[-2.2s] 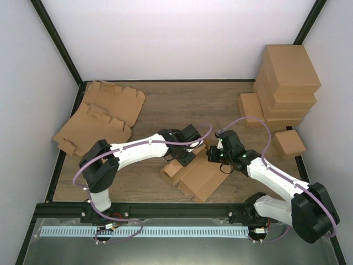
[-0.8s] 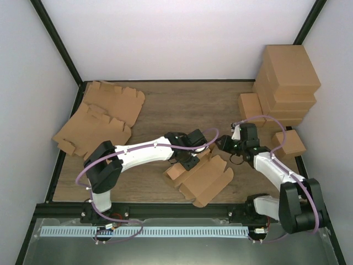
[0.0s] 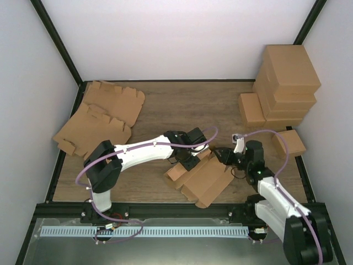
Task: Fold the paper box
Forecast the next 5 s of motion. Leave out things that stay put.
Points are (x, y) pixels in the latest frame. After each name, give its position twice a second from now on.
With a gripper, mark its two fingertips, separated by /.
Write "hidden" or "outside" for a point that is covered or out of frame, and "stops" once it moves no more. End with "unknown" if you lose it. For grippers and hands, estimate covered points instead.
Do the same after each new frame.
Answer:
brown cardboard box with flaps: (200, 177) (200, 177) (195, 172) (188, 166) (185, 162) (186, 166) stops
robot's left gripper: (188, 159)/(194, 166) (188, 159)/(194, 166) (182, 154)/(189, 160) (171, 147)/(178, 152) (172, 147)/(178, 152) (173, 149)/(179, 154) (171, 150)/(178, 156) (172, 151)/(178, 156) (171, 152)/(177, 157) (172, 152)/(178, 157) (173, 150)/(179, 154)
robot's right gripper: (214, 149)/(219, 150) (223, 139)/(232, 140) (216, 147)/(216, 147) (206, 133)/(207, 133) (196, 134)/(196, 134) (195, 141)/(198, 141) (193, 144)/(197, 141) (193, 146)/(196, 142) (189, 149)/(192, 144) stops

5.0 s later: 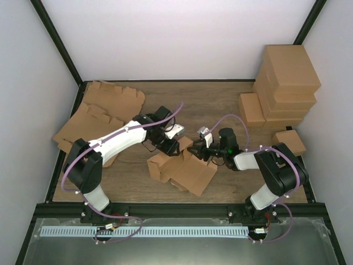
brown cardboard box with flaps: (183, 167) (192, 163) (194, 161) (193, 161) (193, 162) (194, 163) (192, 163) (192, 163) (194, 165) (194, 167) (192, 167)
robot's left gripper: (173, 150)/(179, 154) (177, 151)/(184, 156) (174, 146)/(185, 153) (175, 147)/(185, 153) (176, 148)/(184, 153) (180, 150)/(187, 154) (179, 148)/(187, 152) (178, 148)/(186, 152) (178, 150)/(186, 154) (180, 153)/(187, 156) (182, 150)/(188, 153)
robot's right gripper: (187, 149)/(191, 144) (186, 150)/(190, 145) (185, 149)/(189, 144) (184, 147)/(187, 143) (183, 146)/(186, 143) (183, 146)/(186, 143) (185, 147)/(188, 144) (191, 148)/(194, 145) (196, 143)/(201, 140) (189, 143)/(192, 141) (193, 142)/(193, 142)

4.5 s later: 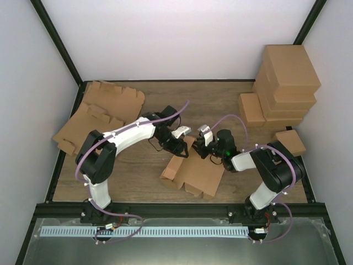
brown cardboard box with flaps: (194, 167) (192, 167) (189, 163) (189, 153) (194, 147) (197, 145) (197, 144) (195, 143) (194, 142) (187, 135) (182, 147)
robot's left gripper: (180, 153)/(187, 156) (182, 150)/(189, 153) (177, 138)/(189, 145) (150, 127)/(169, 134) (142, 131)/(161, 135) (162, 138)/(177, 141) (168, 147)/(181, 148) (175, 143)/(176, 143) (176, 141)/(177, 141) (172, 132)/(173, 132) (170, 140)/(173, 142)
robot's right gripper: (189, 143)/(192, 141) (193, 142)/(193, 141) (195, 139)/(195, 139) (204, 138)/(204, 138) (213, 138)/(213, 138) (218, 138)/(218, 138) (216, 135)/(216, 135) (216, 135)/(217, 135) (213, 135)/(218, 137) (198, 145)/(213, 147) (197, 152)/(211, 151)

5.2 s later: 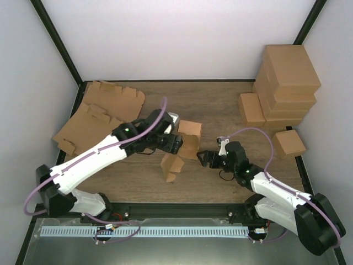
robot's left gripper: (166, 136)/(181, 142) (142, 130)/(143, 130) (160, 150)/(160, 150) (173, 153)/(173, 153) (177, 153)/(177, 153) (176, 153)/(176, 153) (160, 146)/(163, 146) (158, 135)/(169, 134) (166, 135)/(174, 132) (169, 135)/(177, 131) (171, 134)/(178, 130)
robot's right gripper: (197, 154)/(211, 155) (207, 157)/(211, 158) (205, 157)/(205, 157) (200, 155)/(200, 155) (197, 154)/(197, 154) (200, 154)/(200, 154) (206, 147)/(206, 147) (201, 136)/(209, 137) (200, 132)/(207, 134) (195, 133)/(204, 136) (193, 133)/(202, 136)

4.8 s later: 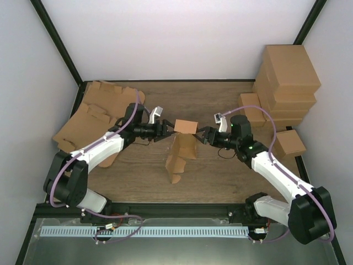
brown cardboard box with flaps: (183, 147) (184, 150) (184, 151) (184, 150) (184, 150) (184, 150) (184, 150) (181, 151) (182, 153) (182, 155) (181, 156)
robot's left gripper: (171, 133)/(178, 129) (172, 135)/(179, 132) (171, 136)/(179, 132) (167, 132)/(175, 130) (164, 134)/(175, 136) (167, 137)/(180, 140) (170, 139)/(178, 142) (172, 140)/(174, 141) stops
robot's right gripper: (193, 133)/(203, 136) (194, 135)/(203, 138) (194, 137)/(204, 140) (199, 134)/(214, 137) (201, 129)/(215, 123) (184, 128)/(193, 116) (183, 134)/(187, 124) (185, 139)/(191, 126) (185, 136)/(189, 126) (184, 145)/(187, 135) (185, 145)/(190, 135)

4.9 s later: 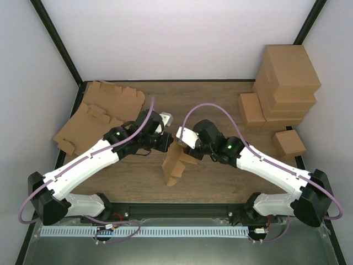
brown cardboard box with flaps: (181, 156) (183, 157) (184, 157) (183, 156) (184, 155) (181, 154) (175, 149) (178, 147) (178, 153) (175, 150) (173, 149)
robot's left gripper: (172, 140)/(172, 140) (174, 140)/(174, 140) (177, 139)/(177, 140) (177, 140)/(177, 140) (180, 141)/(180, 141) (176, 136)/(182, 138) (144, 110)/(160, 113) (142, 117)/(163, 122) (156, 137)/(173, 146) (158, 139)/(164, 141) (158, 143)/(163, 143)
robot's right gripper: (184, 147)/(188, 136) (187, 143)/(191, 134) (188, 142)/(193, 130) (191, 147)/(195, 136) (189, 140)/(191, 134) (189, 137)/(191, 134) (190, 129)/(193, 127) (193, 137)/(195, 136) (190, 146)/(192, 146) (190, 147)/(192, 146) (189, 149)/(194, 146)

